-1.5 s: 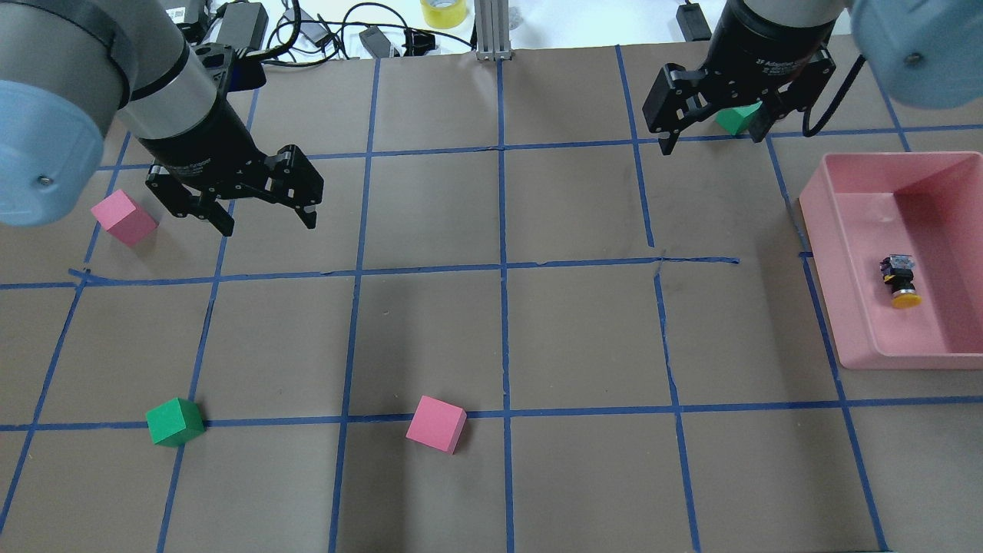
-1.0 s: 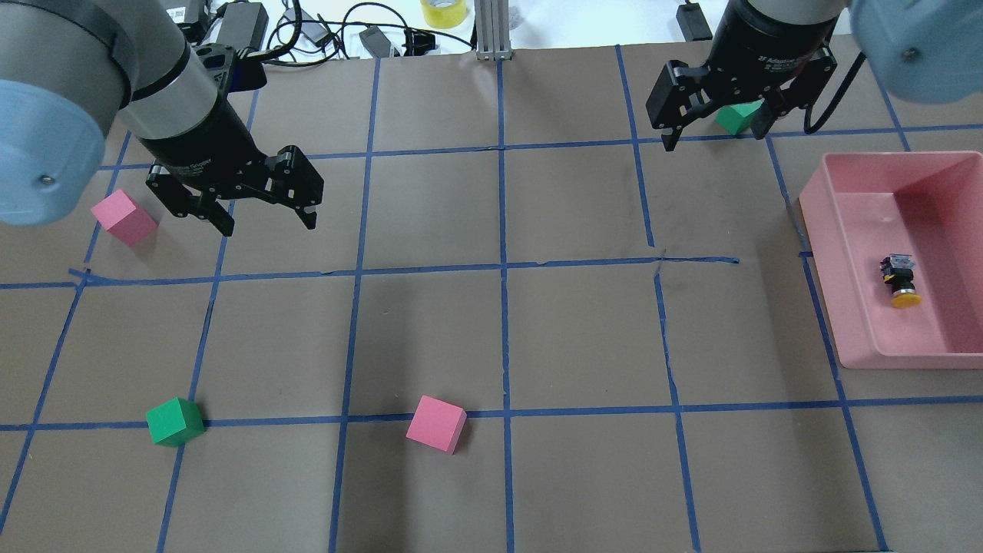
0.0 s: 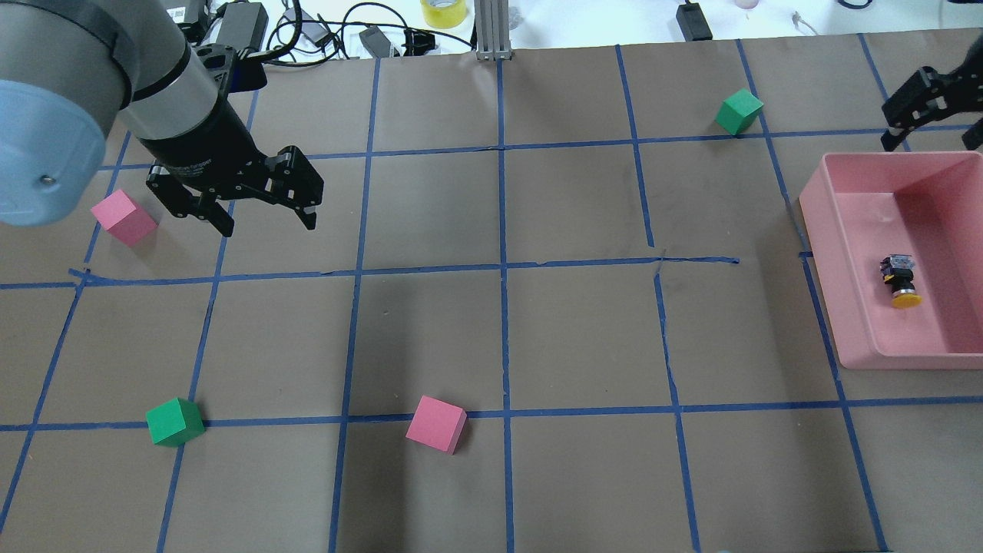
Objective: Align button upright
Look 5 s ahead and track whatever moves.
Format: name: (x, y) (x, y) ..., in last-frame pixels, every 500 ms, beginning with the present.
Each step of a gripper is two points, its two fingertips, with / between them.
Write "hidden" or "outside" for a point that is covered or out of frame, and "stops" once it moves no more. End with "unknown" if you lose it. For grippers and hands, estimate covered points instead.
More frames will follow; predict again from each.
black push button with yellow cap: (900, 281) (900, 281) (900, 281) (900, 281) (900, 281) (900, 281) (900, 281) (900, 281) (899, 282) (909, 271) (939, 205)
robot's right gripper: (888, 145)/(964, 144) (888, 226)/(952, 226) (876, 273)/(937, 275) (878, 277)/(939, 279) (878, 277)/(939, 279) (879, 270)/(940, 272) (875, 267)/(934, 269) (866, 270)/(923, 273) (873, 273)/(910, 275) (886, 265)/(912, 266) (919, 202)/(947, 201)

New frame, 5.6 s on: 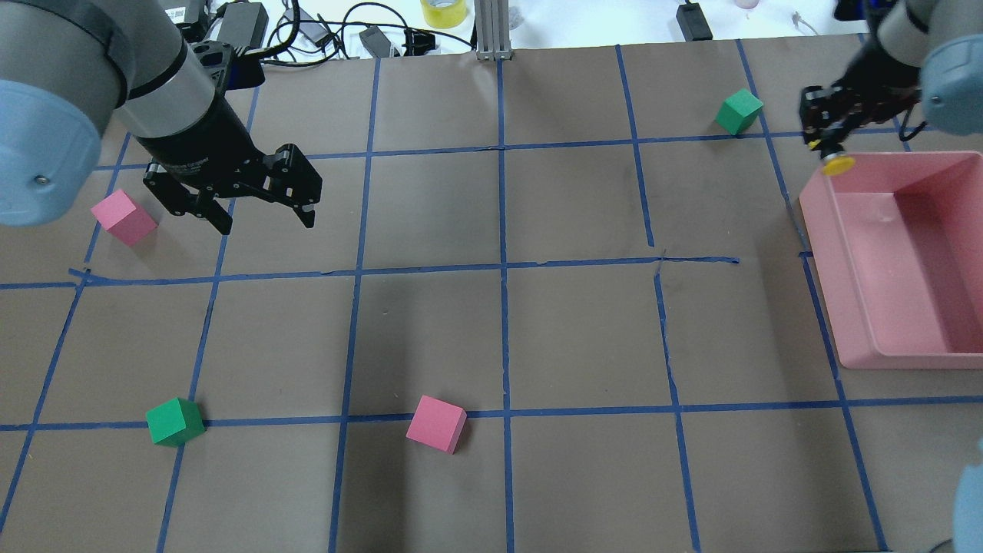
black push button with yellow cap: (833, 149) (600, 194) (527, 231) (486, 259) (489, 262) (491, 265) stops
robot's left gripper: (231, 228)/(308, 221) (226, 219)/(303, 212) (225, 217)/(301, 208) (225, 218)/(301, 209) (226, 219)/(302, 210) (227, 219)/(303, 211) (227, 218)/(303, 210) (226, 214)/(302, 206) (226, 217)/(303, 208) (245, 216)/(317, 207) (332, 207)/(393, 192)
robot's right gripper: (768, 137)/(796, 136) (573, 179)/(599, 181) (490, 229)/(515, 232) (471, 248)/(495, 248) (477, 253)/(500, 252) (480, 256)/(503, 256) (480, 259)/(505, 258) (471, 245)/(517, 243) (547, 179)/(610, 178) (642, 146)/(720, 146) (655, 144)/(734, 144)

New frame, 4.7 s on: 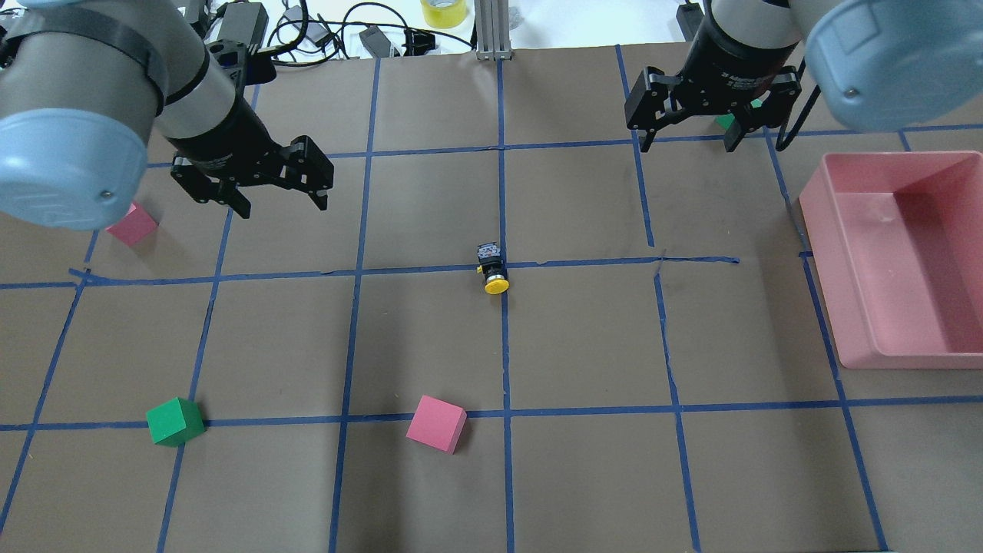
black push button with yellow cap: (493, 269) (493, 269) (493, 269) (493, 269) (493, 269) (493, 269) (493, 269) (489, 272) (491, 271) (507, 263) (523, 255)
robot's left gripper: (265, 208)/(334, 200) (355, 208)/(413, 191) (402, 219)/(457, 202) (435, 236)/(487, 220) (454, 257)/(503, 241) (463, 272)/(512, 254) (464, 282)/(512, 264) (480, 281)/(501, 274) (482, 283)/(502, 275) (508, 279)/(524, 264) (525, 271)/(536, 252)
robot's right gripper: (648, 143)/(727, 144) (657, 145)/(737, 146) (662, 151)/(742, 151) (664, 152)/(744, 152) (664, 152)/(743, 153) (662, 159)/(741, 160) stops

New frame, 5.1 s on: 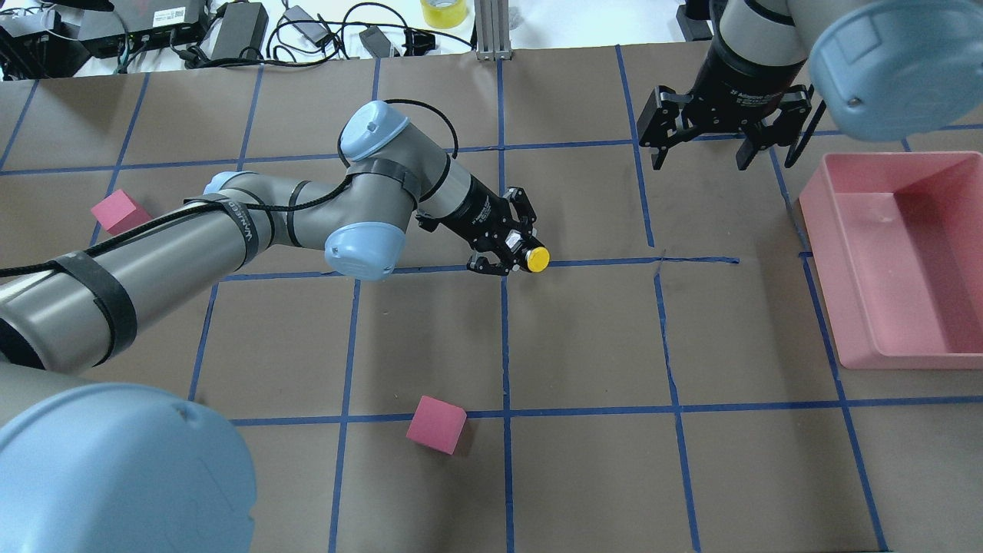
black push button with yellow cap: (525, 253) (524, 255) (521, 256) (515, 257) (518, 266) (518, 273) (516, 276) (516, 276) (512, 278) stops
robot's left gripper: (528, 270)/(538, 250) (535, 273)/(542, 252) (526, 264)/(530, 241) (521, 270)/(525, 248) (524, 281)/(526, 260) (525, 285)/(528, 264) (523, 287)/(525, 267) (521, 291)/(524, 268) (516, 294)/(520, 253) (487, 277)/(494, 236) (440, 232)/(452, 180)

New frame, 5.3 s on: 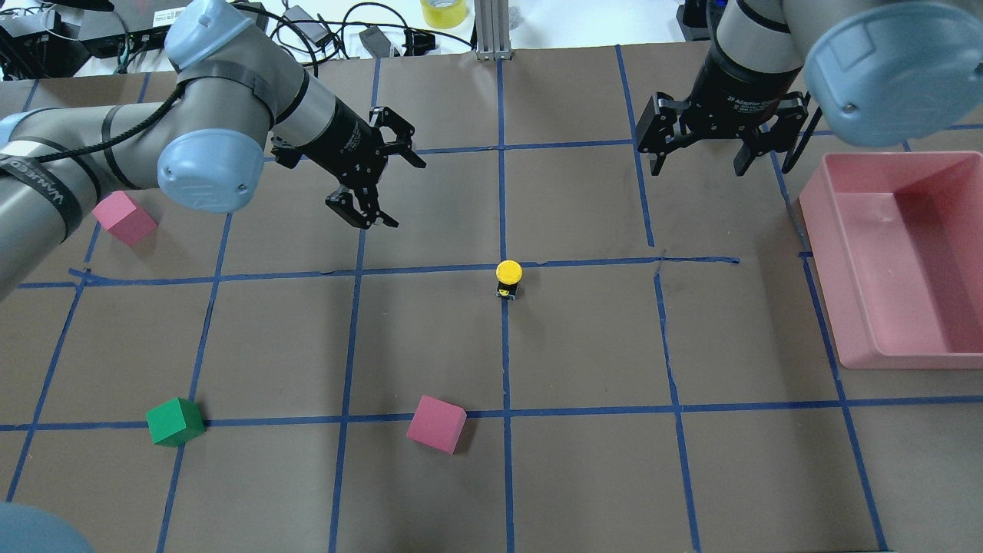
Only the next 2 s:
robot's left gripper: (396, 223)/(420, 169) (302, 211)/(357, 171) (244, 192)/(318, 171) (203, 185)/(283, 174) (206, 195)/(285, 186)

